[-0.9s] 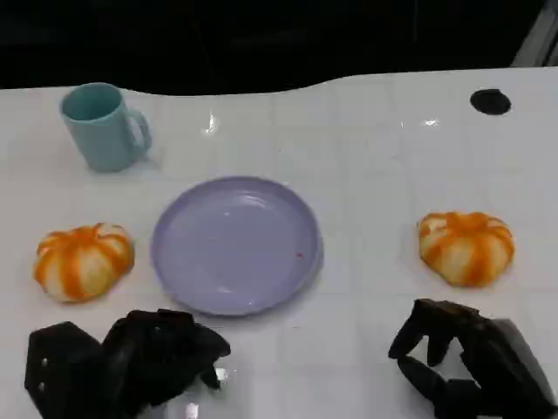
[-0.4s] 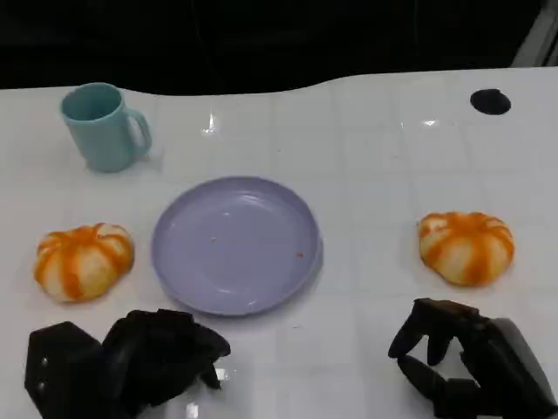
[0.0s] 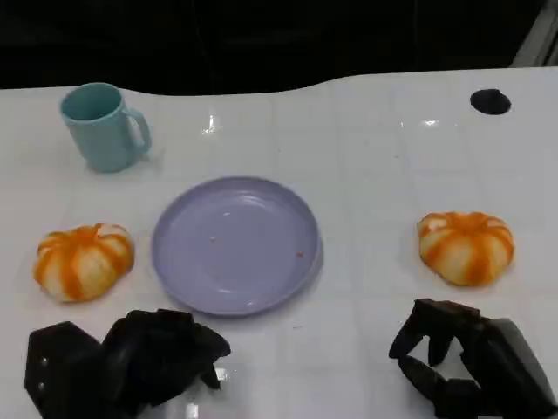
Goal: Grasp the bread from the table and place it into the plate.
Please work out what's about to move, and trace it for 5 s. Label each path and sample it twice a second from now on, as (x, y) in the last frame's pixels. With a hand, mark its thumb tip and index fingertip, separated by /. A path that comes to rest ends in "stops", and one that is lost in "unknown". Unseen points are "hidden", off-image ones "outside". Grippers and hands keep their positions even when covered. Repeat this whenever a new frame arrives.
orange striped bread bun: (466, 248) (466, 248) (466, 248) (466, 248) (466, 248) (466, 248) (466, 248) (464, 246) (462, 244) (437, 237) (380, 224)
right robot hand: (401, 360)/(392, 356) (400, 353)/(385, 345) (390, 335)/(370, 296) (416, 318)/(400, 224) (440, 299)/(421, 194) (461, 297)/(439, 201) (466, 299)/(441, 209) (460, 292)/(438, 220) (454, 285)/(435, 230) (429, 277)/(411, 232) (378, 266)/(355, 220)

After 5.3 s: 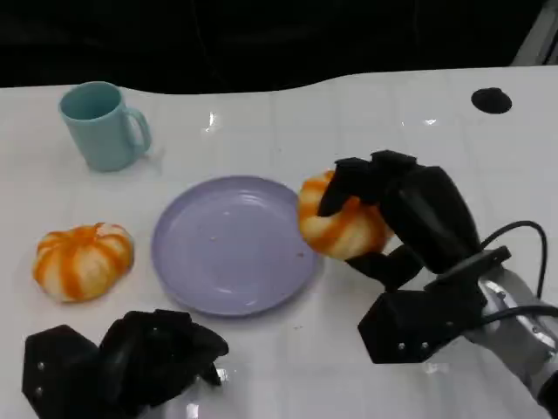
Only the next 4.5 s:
orange striped bread bun: (345, 216) (303, 219) (260, 221) (233, 235) (217, 256) stops
left robot hand: (218, 384)/(227, 350) (221, 386)/(229, 352) (223, 388)/(232, 354) (225, 389)/(233, 354) (226, 389)/(235, 354) (227, 390)/(235, 355) (228, 391)/(236, 358) (229, 392)/(237, 359) (223, 393)/(232, 358) (220, 394)/(229, 358)
right robot hand: (347, 259)/(322, 213) (307, 260)/(277, 208) (267, 260)/(233, 202) (256, 271)/(222, 197) (264, 289)/(233, 192) (312, 316)/(283, 221) (360, 325)/(338, 270) (396, 337)/(383, 330) (405, 347)/(395, 342) (407, 349)/(398, 344)

